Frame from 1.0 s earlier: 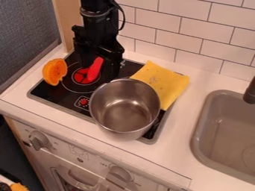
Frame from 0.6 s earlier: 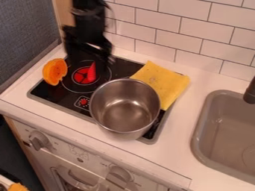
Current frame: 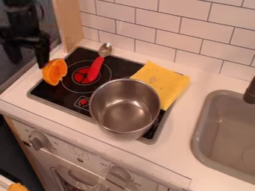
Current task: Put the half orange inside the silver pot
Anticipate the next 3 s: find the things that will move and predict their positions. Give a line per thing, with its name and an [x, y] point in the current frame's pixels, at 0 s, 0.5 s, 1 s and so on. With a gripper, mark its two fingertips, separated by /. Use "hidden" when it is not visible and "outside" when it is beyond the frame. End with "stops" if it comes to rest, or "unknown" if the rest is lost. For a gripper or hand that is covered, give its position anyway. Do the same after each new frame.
half orange: [55, 72] [59, 68] [60, 68] [60, 68] [73, 61] [90, 52] [100, 46]
black robot gripper: [16, 63]/[43, 67] [30, 75]/[54, 76] [33, 66]/[58, 66] [38, 63]/[66, 64] [56, 55]/[80, 58] [76, 47]/[96, 52] [88, 41]/[106, 47]

